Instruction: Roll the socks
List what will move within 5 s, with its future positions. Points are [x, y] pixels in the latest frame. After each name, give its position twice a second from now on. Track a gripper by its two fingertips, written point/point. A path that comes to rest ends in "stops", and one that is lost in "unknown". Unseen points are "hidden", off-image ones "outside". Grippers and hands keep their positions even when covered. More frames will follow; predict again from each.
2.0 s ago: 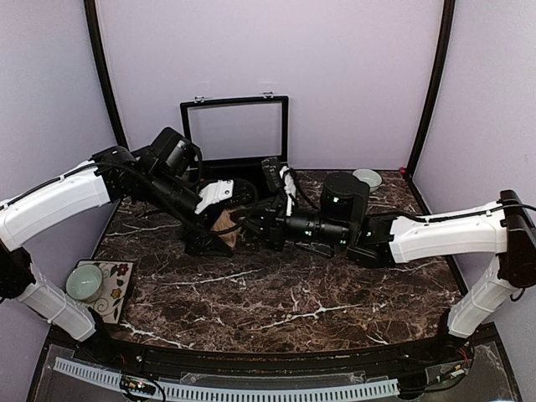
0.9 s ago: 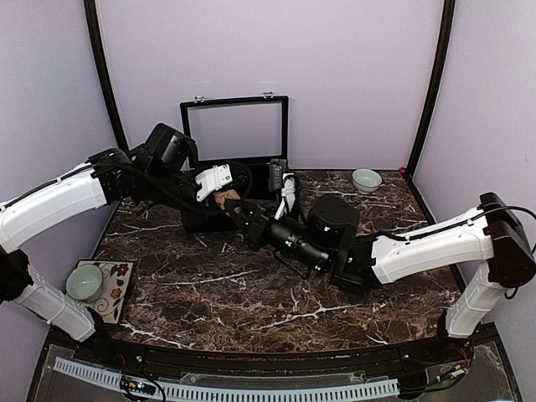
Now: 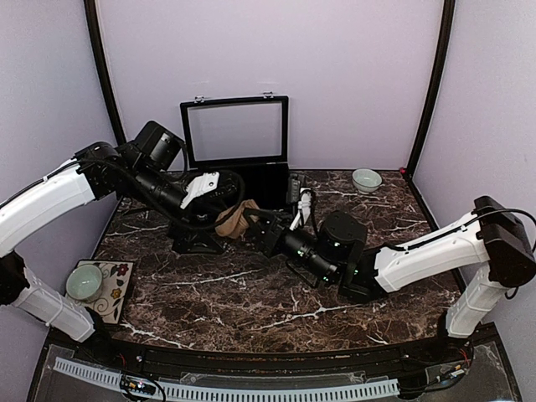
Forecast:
tan rolled sock: [236, 219] [237, 219] [234, 217] [222, 210] [219, 210] [217, 209] [216, 205] [216, 209] [226, 210] [229, 200] [231, 199]
left gripper: [225, 250]/[234, 220] [223, 253]/[232, 223] [219, 236]/[230, 213] [213, 227]/[225, 207] [212, 227]/[224, 207] [212, 227]/[223, 207] [211, 225]/[223, 205] [211, 226]/[222, 208] [198, 221]/[205, 213] [183, 206]/[189, 201] [184, 207]/[190, 202]
right gripper: [245, 210]/[245, 219] [245, 209]/[244, 217] [238, 210]/[237, 218] [226, 209]/[225, 216] [225, 209]/[223, 217] [223, 208]/[221, 216] [219, 206]/[218, 214] [213, 204]/[212, 214] [228, 199]/[229, 207] [230, 189]/[233, 197] [232, 189]/[234, 197]

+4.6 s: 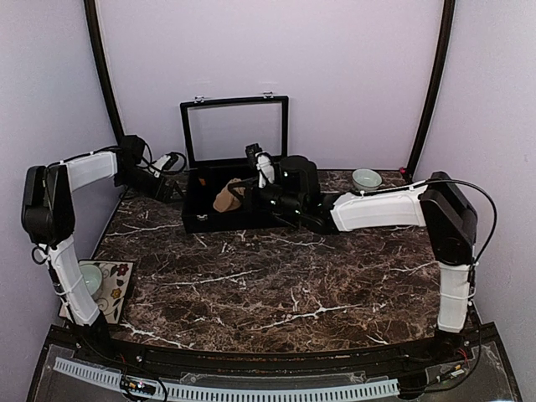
tan rolled sock: [229, 196] [233, 200] [236, 205] [239, 208] [233, 208] [225, 217] [221, 224] stops
black box with glass lid: [237, 174] [246, 182] [254, 189] [263, 196] [270, 199] stops
left gripper: [178, 201]/[184, 196] [186, 210]/[192, 204] [193, 218]/[200, 213] [201, 229]/[208, 224] [204, 244]/[210, 240] [176, 222]/[181, 218] [174, 222]/[178, 218] [174, 224]/[178, 221] [174, 224]/[178, 221] [174, 224]/[178, 221] [161, 220]/[167, 214]
right gripper: [229, 186]/[232, 193] [233, 190]/[235, 198] [236, 195]/[239, 202] [238, 198]/[240, 205] [233, 197]/[236, 205] [223, 209]/[227, 217] [220, 218]/[225, 226] [222, 212]/[226, 221] [221, 215]/[225, 224] [221, 219]/[227, 228] [224, 206]/[233, 221]

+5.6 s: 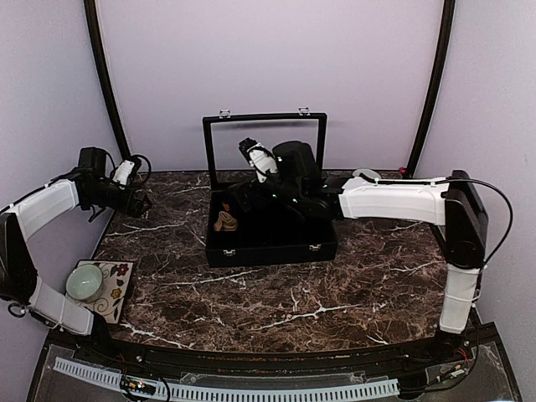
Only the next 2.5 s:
left gripper: [145, 214]/[152, 204] [149, 229]/[154, 219] [151, 234]/[156, 220] [150, 249]/[154, 232] [151, 249]/[155, 230] [149, 237]/[152, 216]
right gripper: [227, 189]/[240, 211] [359, 200]/[359, 219] [412, 219]/[408, 236] [409, 220]/[406, 237] [407, 215]/[403, 232] [408, 210]/[404, 229]

